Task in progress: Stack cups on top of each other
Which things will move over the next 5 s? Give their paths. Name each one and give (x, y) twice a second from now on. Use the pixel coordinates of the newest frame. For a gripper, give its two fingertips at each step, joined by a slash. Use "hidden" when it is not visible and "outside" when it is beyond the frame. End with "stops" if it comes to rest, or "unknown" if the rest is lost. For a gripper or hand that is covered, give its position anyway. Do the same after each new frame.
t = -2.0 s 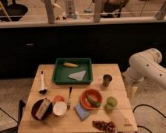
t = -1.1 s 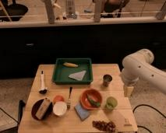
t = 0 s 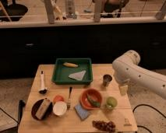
robot's right gripper: (124, 95)/(116, 78) (124, 93)/(115, 77) (123, 91)/(114, 76) (124, 90)/(114, 74) (124, 89)/(114, 74) (123, 88)/(114, 73) (123, 88)/(113, 73) (122, 87)/(112, 74) (122, 87)/(112, 74) (121, 87)/(111, 74) (120, 87)/(110, 75)

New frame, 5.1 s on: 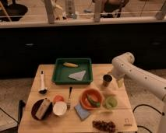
metal cup: (107, 80) (107, 80) (107, 80) (107, 80) (107, 80) (107, 80) (106, 81) (106, 81) (105, 82) (104, 82) (103, 83)
robot's right gripper: (120, 87)/(109, 75) (120, 86)/(109, 73) (118, 85)/(106, 74) (117, 86)/(104, 75) (112, 83)/(107, 79) (110, 81)/(109, 81) (110, 82)/(109, 81) (112, 84)/(106, 80) (113, 85)/(106, 80) (116, 86)/(105, 79) (115, 86)/(107, 81)

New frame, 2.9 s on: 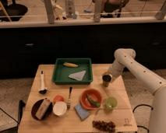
metal cup: (107, 80) (106, 81) (105, 82) (104, 82) (103, 83) (103, 83) (102, 84) (101, 84) (100, 85) (99, 85) (99, 86)
robot's right gripper: (110, 82)/(109, 81) (110, 83)/(107, 80) (113, 85)/(107, 80) (115, 86)/(105, 79) (115, 86)/(107, 80) (112, 84)/(110, 83) (112, 84)/(111, 84) (111, 82)/(110, 82) (106, 82)/(105, 81) (101, 83)/(100, 83) (99, 85)/(97, 85)

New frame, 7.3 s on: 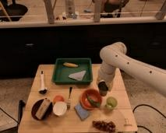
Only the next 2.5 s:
metal cup: (103, 89) (106, 90) (110, 92) (113, 94) (113, 95) (114, 97)
robot's right gripper: (103, 88)/(102, 87) (106, 89)/(104, 88) (110, 91)/(108, 90) (113, 93)/(111, 92) (114, 95)/(112, 94) (118, 100)/(109, 92)

